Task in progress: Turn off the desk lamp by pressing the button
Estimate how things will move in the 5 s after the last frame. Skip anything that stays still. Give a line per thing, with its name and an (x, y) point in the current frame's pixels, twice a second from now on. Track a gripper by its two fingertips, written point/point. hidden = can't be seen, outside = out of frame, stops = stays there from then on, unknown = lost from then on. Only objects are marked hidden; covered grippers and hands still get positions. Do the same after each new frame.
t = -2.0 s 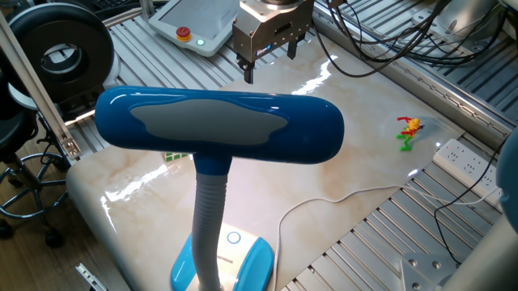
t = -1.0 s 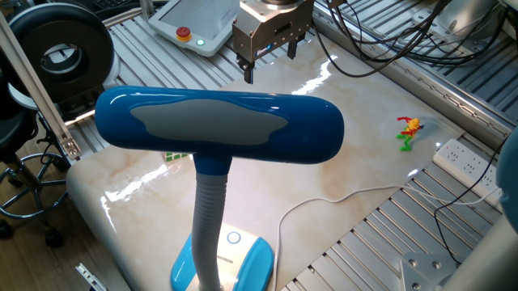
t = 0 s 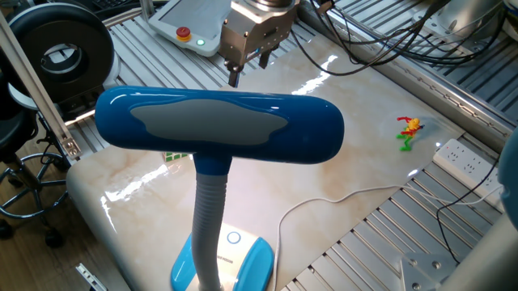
gripper: (233, 83)/(261, 66) (232, 85)/(255, 66) (234, 87)/(252, 66) (248, 87)/(254, 60) (255, 86)/(255, 57) (255, 89)/(254, 60) (236, 92)/(241, 67) (210, 91)/(221, 73) (204, 90)/(220, 75) (221, 98)/(233, 82) (238, 112)/(243, 93)

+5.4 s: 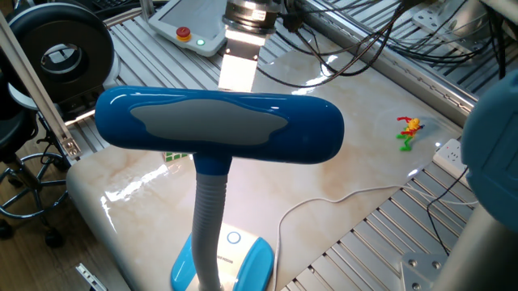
gripper: (229, 122)/(234, 104) (231, 131)/(242, 111) (233, 142)/(245, 119) (227, 155)/(240, 130) (226, 164)/(239, 138) (228, 168)/(240, 141) (236, 172)/(247, 145) (235, 176)/(246, 150) (232, 176)/(244, 151) (232, 184)/(244, 159) (235, 190)/(245, 165)

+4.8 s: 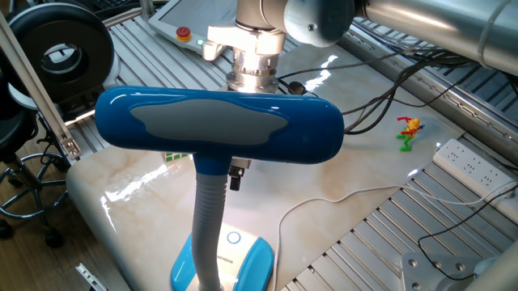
gripper: (234, 188)/(245, 163) (233, 195)/(244, 169) (230, 197)/(242, 170) (231, 197)/(244, 168) (229, 204)/(242, 173) (227, 210)/(241, 178) (229, 215)/(243, 183) (232, 221)/(246, 190) (235, 224)/(248, 192) (232, 230)/(246, 198) (233, 234)/(246, 201)

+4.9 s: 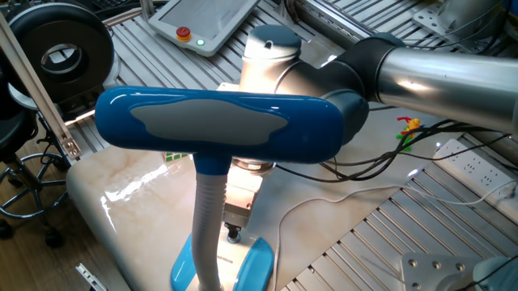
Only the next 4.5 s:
gripper: (233, 234)/(246, 201) (235, 234)/(247, 202) (238, 235)/(249, 202) (238, 235)/(249, 202) (239, 226)/(250, 193) (236, 203)/(248, 170) (243, 174)/(256, 142) (242, 156)/(259, 126) (237, 148)/(260, 121) (231, 149)/(257, 125)

